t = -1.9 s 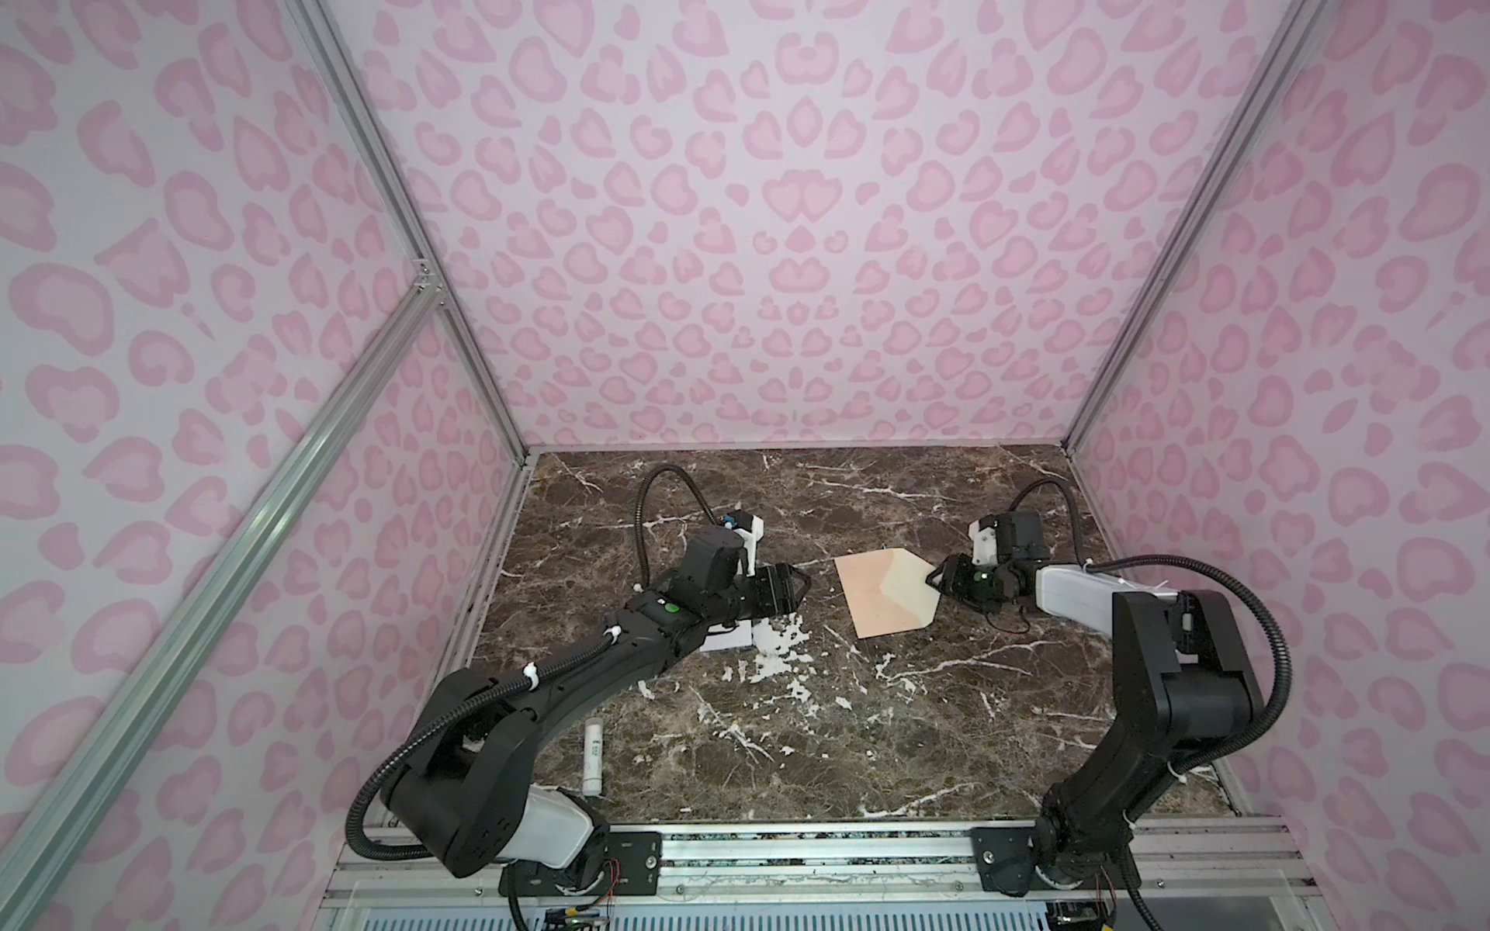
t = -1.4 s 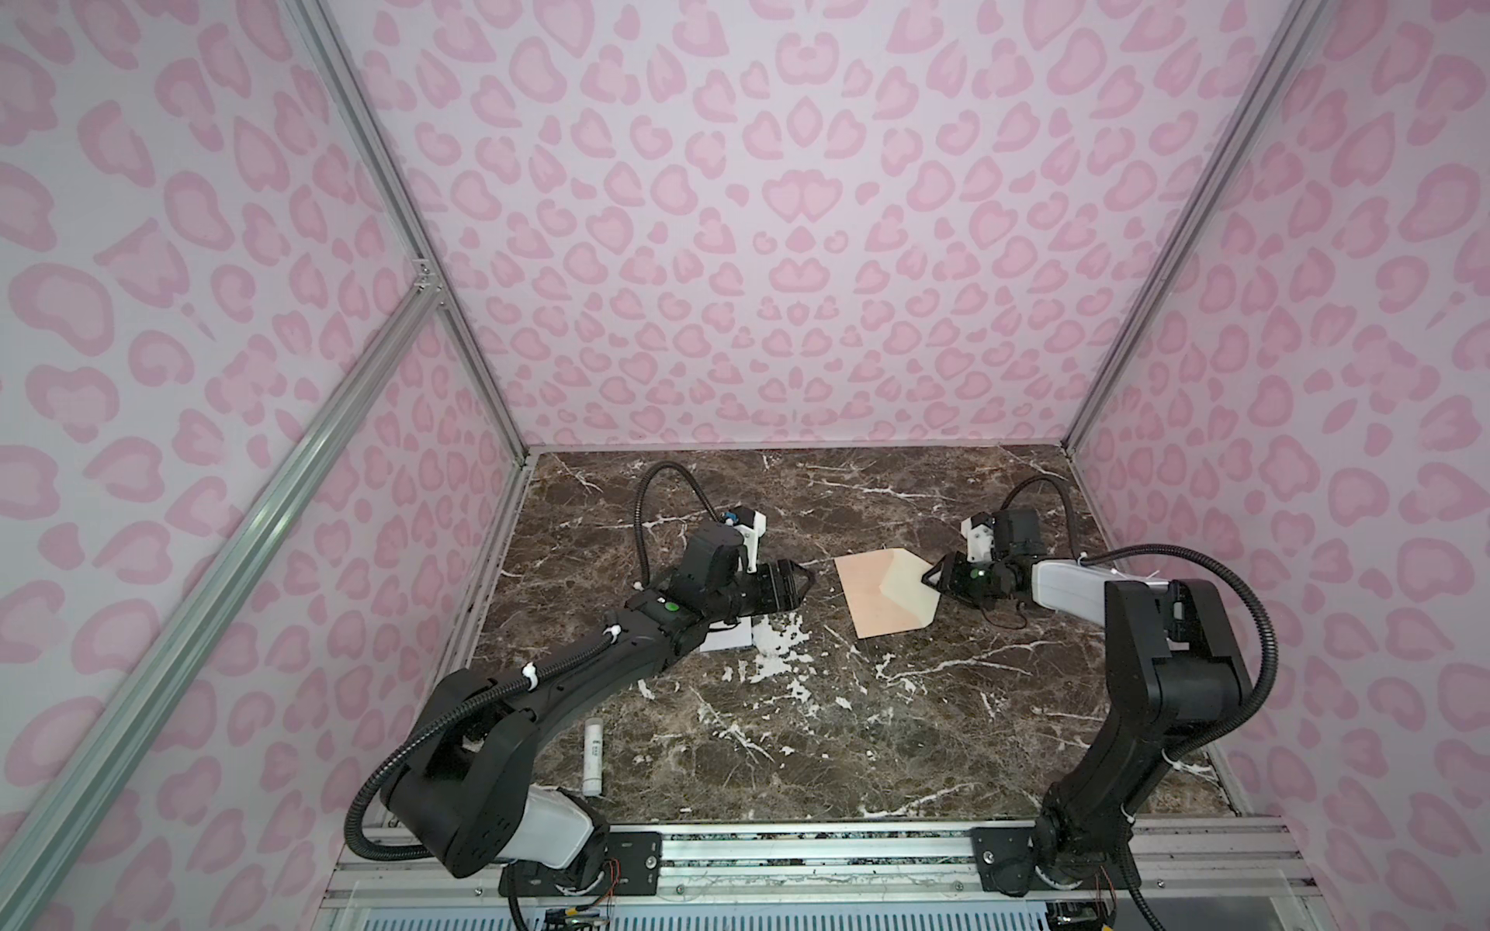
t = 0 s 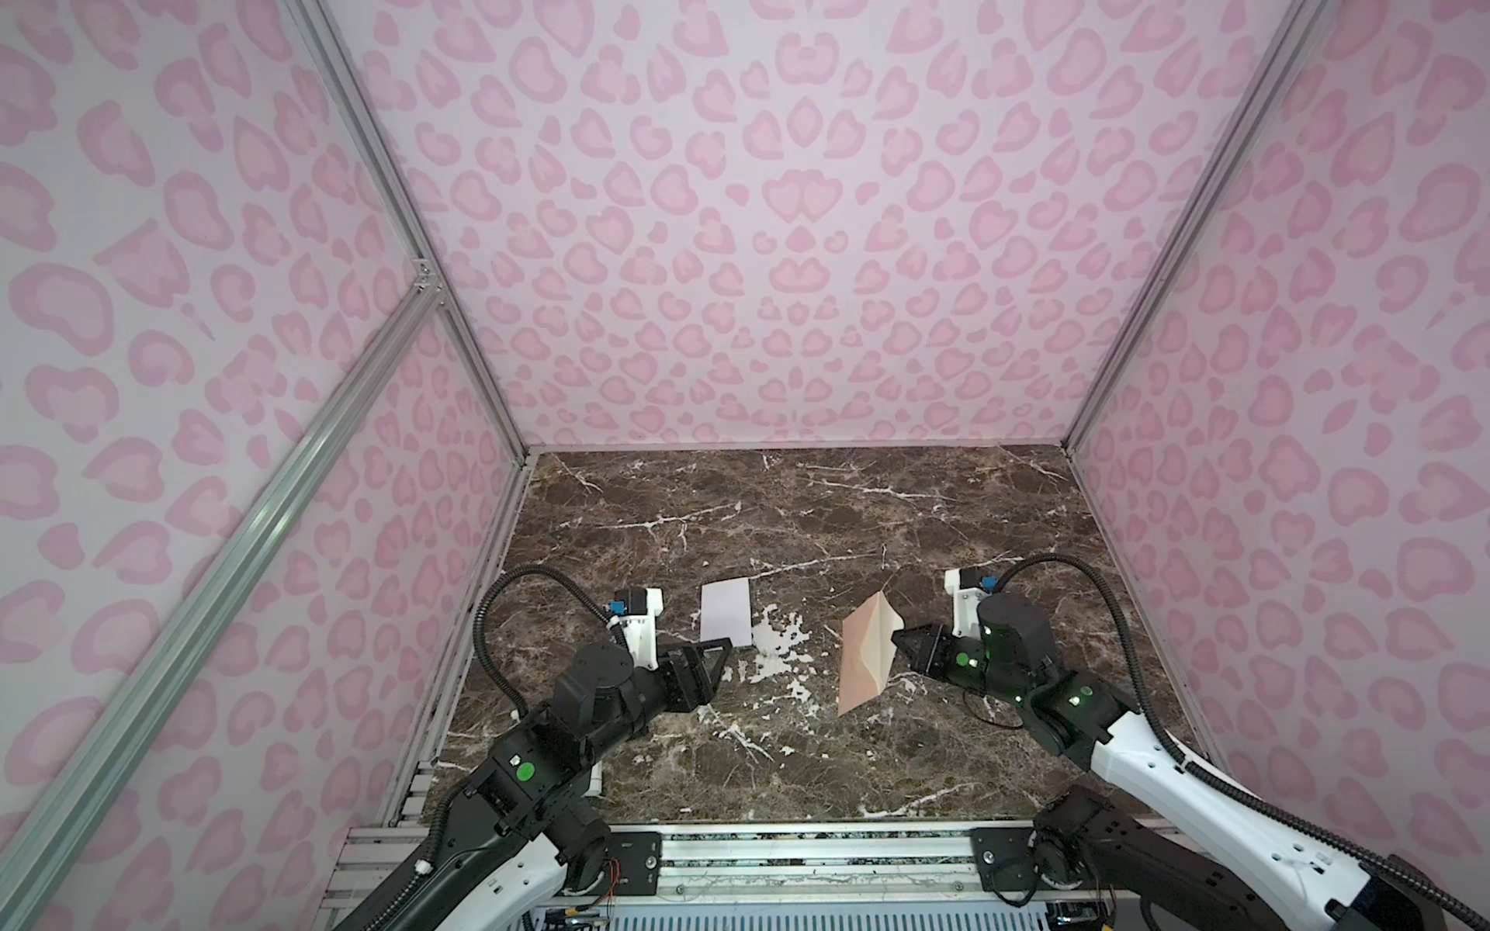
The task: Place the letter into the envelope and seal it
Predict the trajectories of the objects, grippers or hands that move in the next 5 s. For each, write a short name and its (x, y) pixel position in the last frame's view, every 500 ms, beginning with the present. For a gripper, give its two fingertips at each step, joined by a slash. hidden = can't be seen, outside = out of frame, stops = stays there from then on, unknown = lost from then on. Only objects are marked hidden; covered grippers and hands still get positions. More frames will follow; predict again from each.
peach envelope: (868, 649) (836, 649) (836, 682) stops
robot's left gripper: (693, 644)/(730, 642) (696, 649)/(733, 646) (704, 644)/(742, 642) (708, 643)/(746, 641) (708, 643)/(746, 641) (709, 645)/(747, 643) (674, 609)/(719, 605) (657, 621)/(701, 615) (663, 631)/(706, 624) stops
robot's right gripper: (893, 636)/(894, 636) (865, 634)/(865, 634) (885, 677)/(886, 677) (876, 682)/(877, 682) (876, 675)/(900, 681) (887, 653)/(915, 660) (819, 609)/(845, 615) (747, 603)/(768, 609) (737, 609)/(758, 615) (735, 615)/(751, 620) (736, 617)/(739, 618)

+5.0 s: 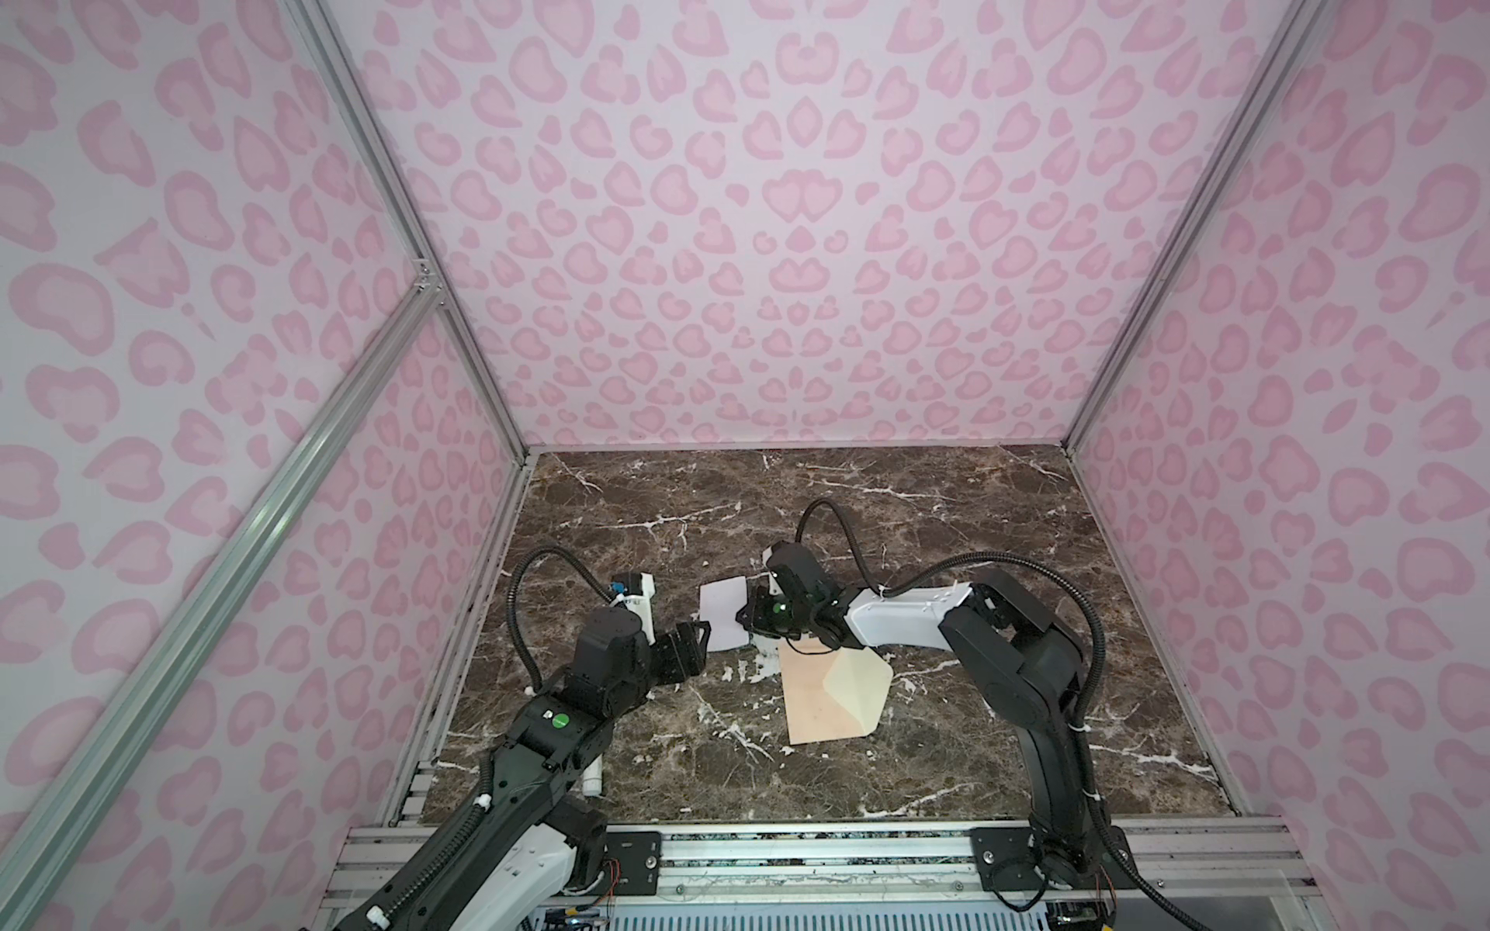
white folded letter: (724, 614) (755, 589) (811, 572) (849, 574) (851, 582) (845, 585) (847, 590) (847, 591) (849, 599) (855, 602) (861, 603)
robot's left gripper: (666, 632)/(708, 625) (672, 620)/(718, 617) (738, 612)/(767, 611) (794, 591)/(813, 591) (815, 589)/(830, 586) (832, 585)/(842, 583) (836, 585)/(840, 585) (837, 585)/(838, 585) (838, 594)/(838, 595) stops
robot's right gripper: (736, 617)/(739, 618) (751, 578)/(751, 578) (831, 580)/(831, 580) (871, 580)/(871, 580) (867, 588)/(867, 588) (863, 593)/(863, 593) (868, 597)/(868, 598) (874, 602)/(894, 608) (861, 616)/(877, 618) (838, 622)/(848, 621) (840, 614)/(841, 614)

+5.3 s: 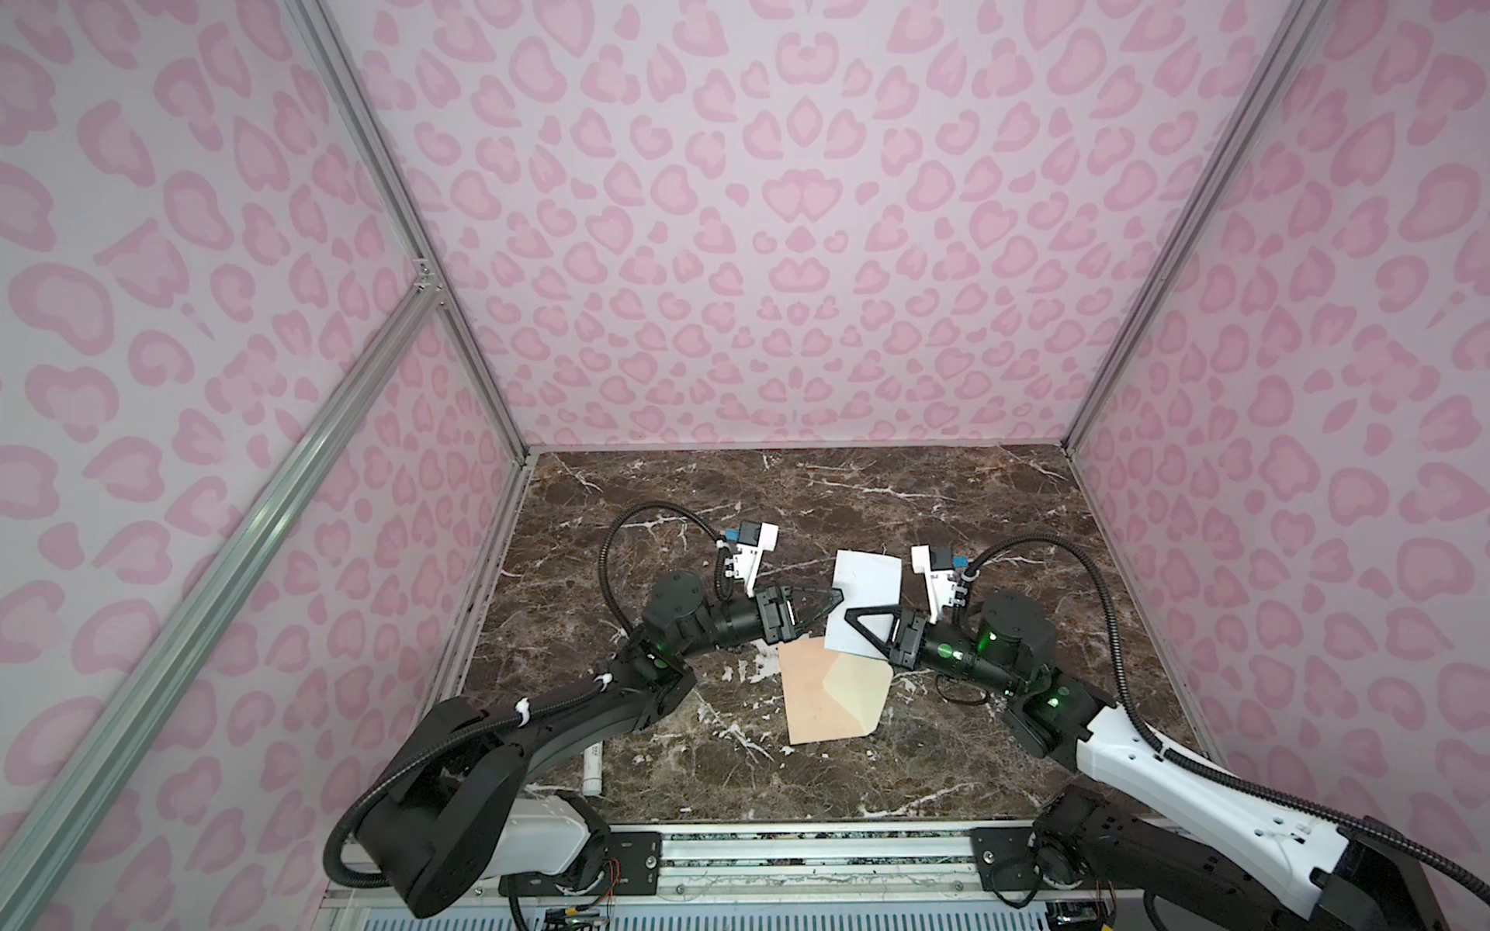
white folded letter: (864, 603) (896, 635) (887, 656) (880, 674) (878, 682) (878, 687) (875, 690) (878, 691) (868, 691) stops
robot's left gripper: (831, 593)/(842, 596) (778, 625)/(809, 628) (782, 671)/(811, 675) (789, 690)/(814, 693) (796, 698)/(818, 701) stops
robot's right gripper: (847, 613)/(847, 613) (882, 643)/(882, 643) (873, 674)/(874, 674) (871, 683)/(871, 683) (872, 691)/(873, 691) (872, 696)/(873, 696) (869, 705)/(869, 704) (870, 703)/(870, 703) (858, 704)/(865, 703) (867, 692)/(886, 692) (867, 674)/(881, 677)

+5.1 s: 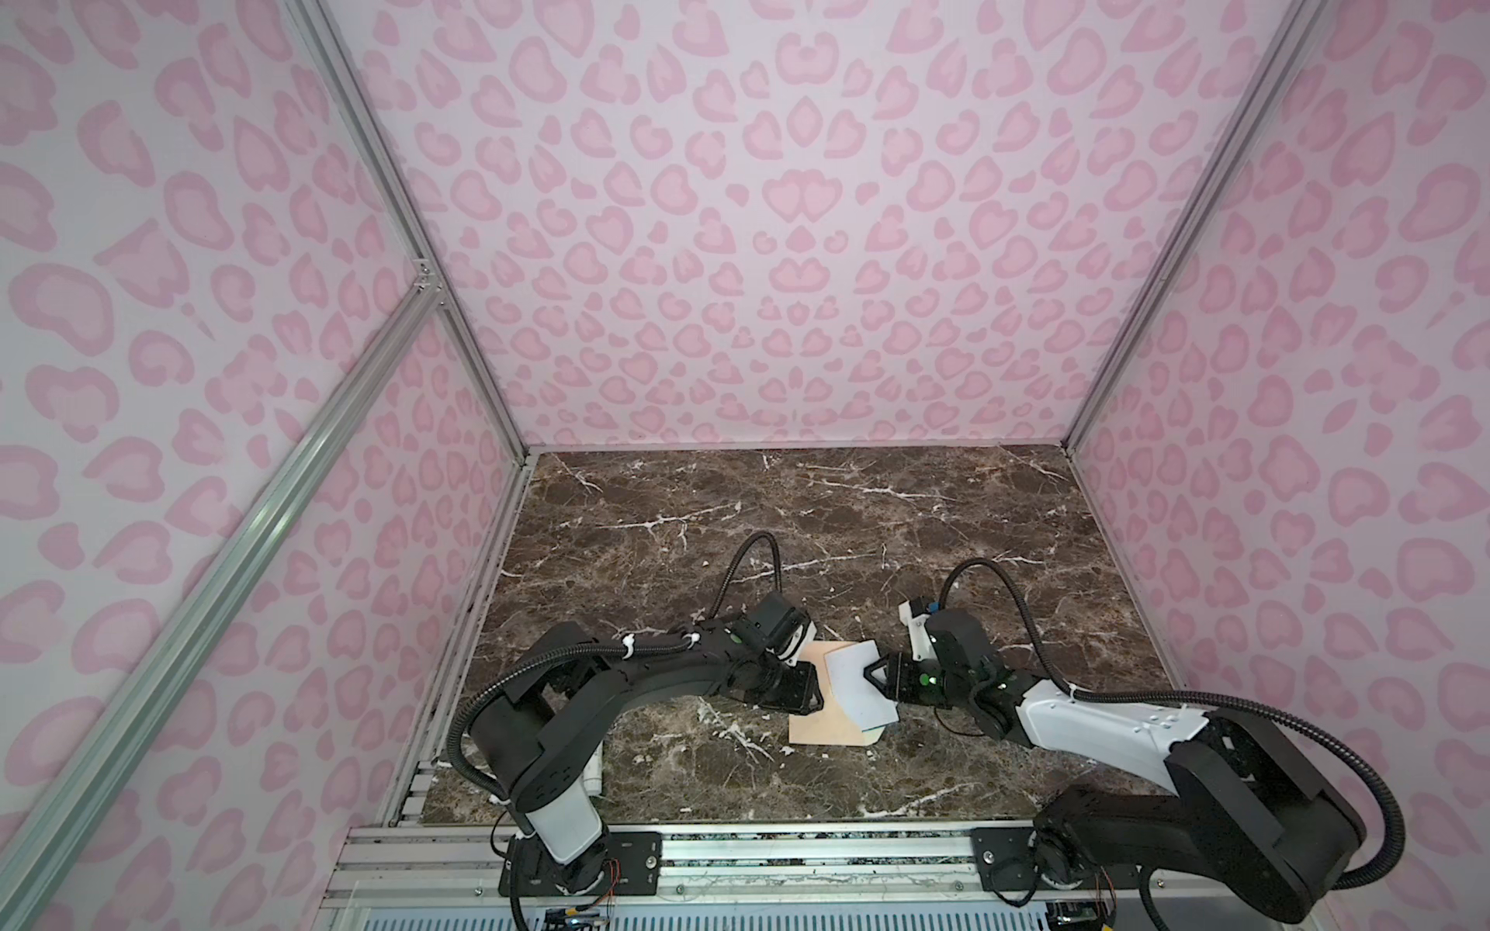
white folded letter: (861, 684) (857, 684) (872, 690) (886, 702) (892, 708) (888, 701) stops
robot's right gripper: (865, 673)/(879, 675) (860, 670)/(870, 672) (877, 675)/(878, 675) (898, 695)/(898, 695) (906, 698)/(906, 698) (900, 693)/(901, 693) (896, 682)/(896, 682) stops

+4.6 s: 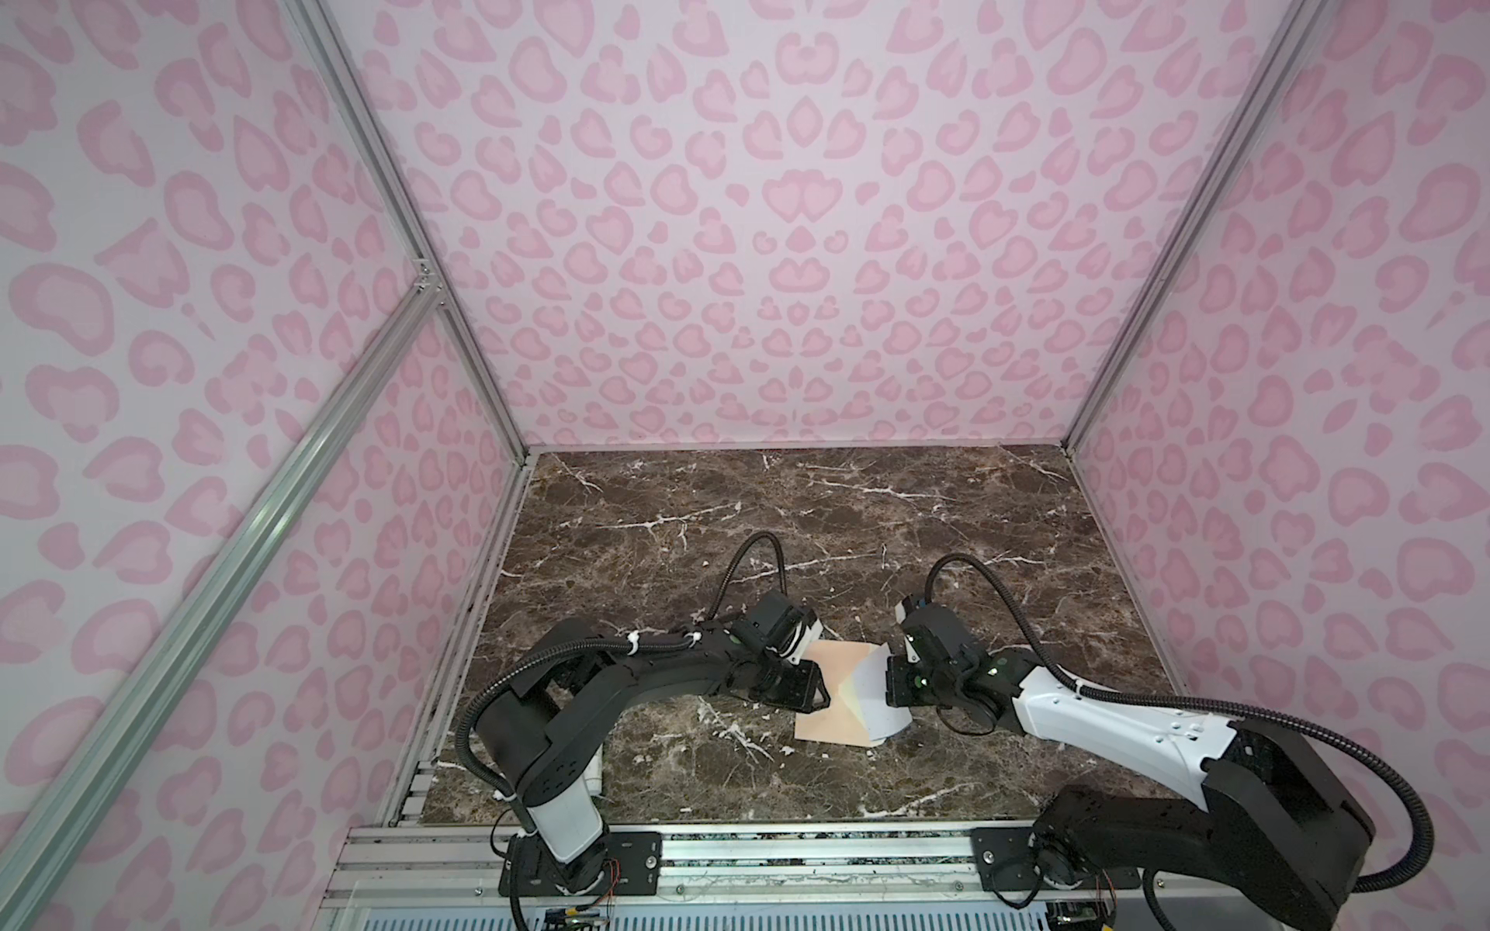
robot's right gripper: (889, 678)/(889, 678) (891, 684)/(892, 684) (889, 685)/(890, 685) (890, 684)/(891, 684) (892, 682)/(892, 682) (896, 681)/(897, 681) (889, 677)/(896, 679) (879, 682)/(898, 686) (892, 698)/(912, 706) (891, 715)/(907, 724) (883, 718)/(897, 727)

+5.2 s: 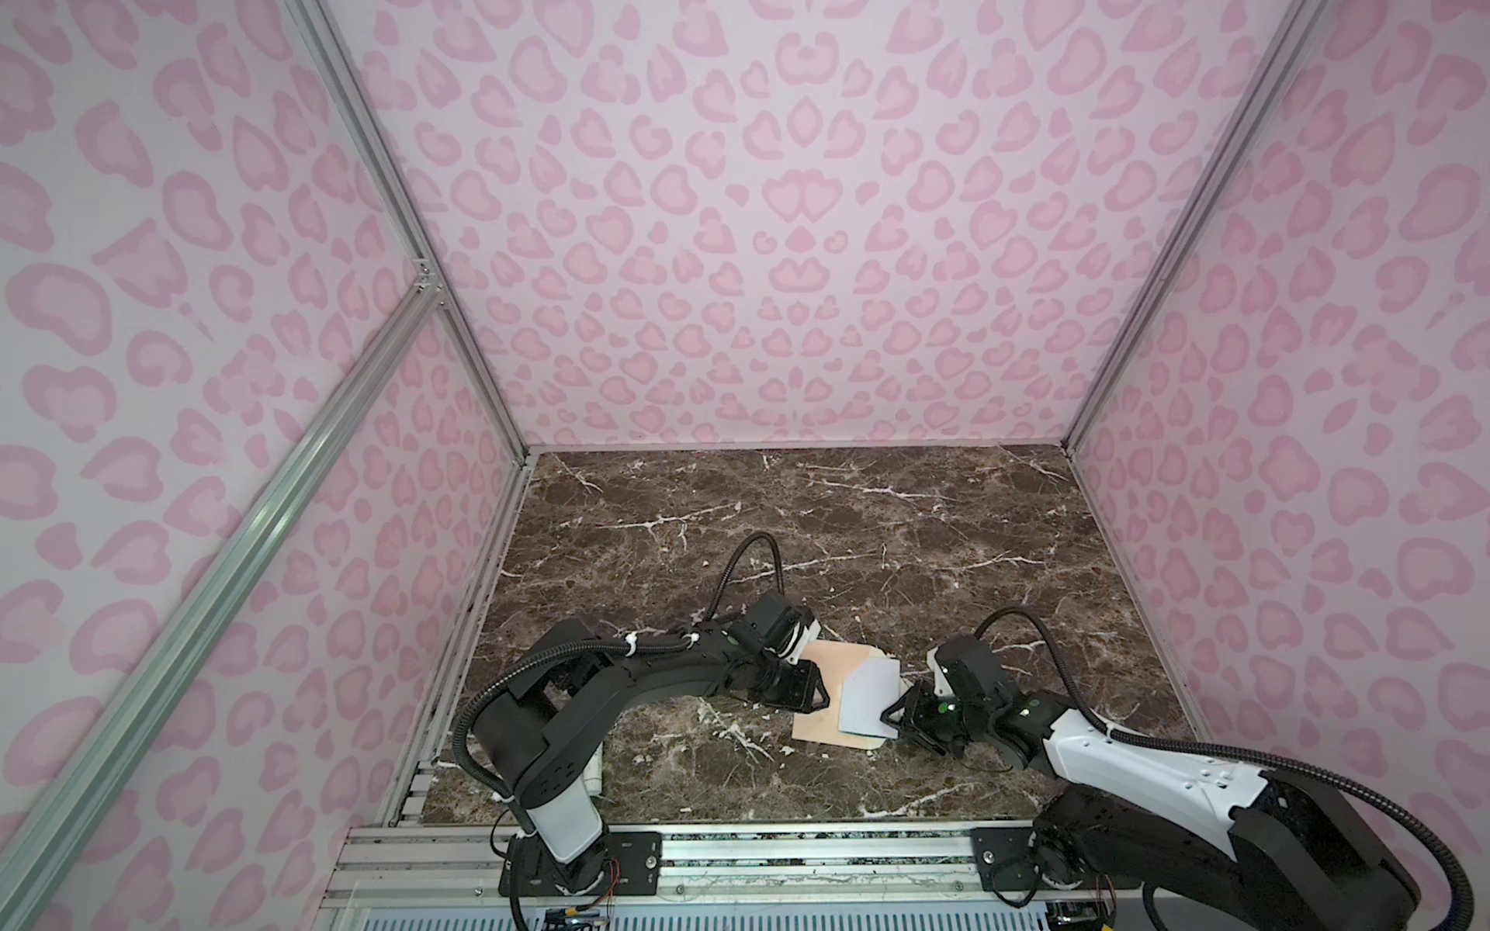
robot's right gripper: (882, 718)/(895, 727) (887, 711)/(887, 711) (897, 702)/(897, 702) (905, 703)/(912, 705) (902, 713)/(918, 721) (895, 711)/(907, 719) (902, 711)/(903, 712) (916, 693)/(916, 694) (916, 692)/(925, 694) (905, 675)/(927, 678) (877, 703)/(887, 702)

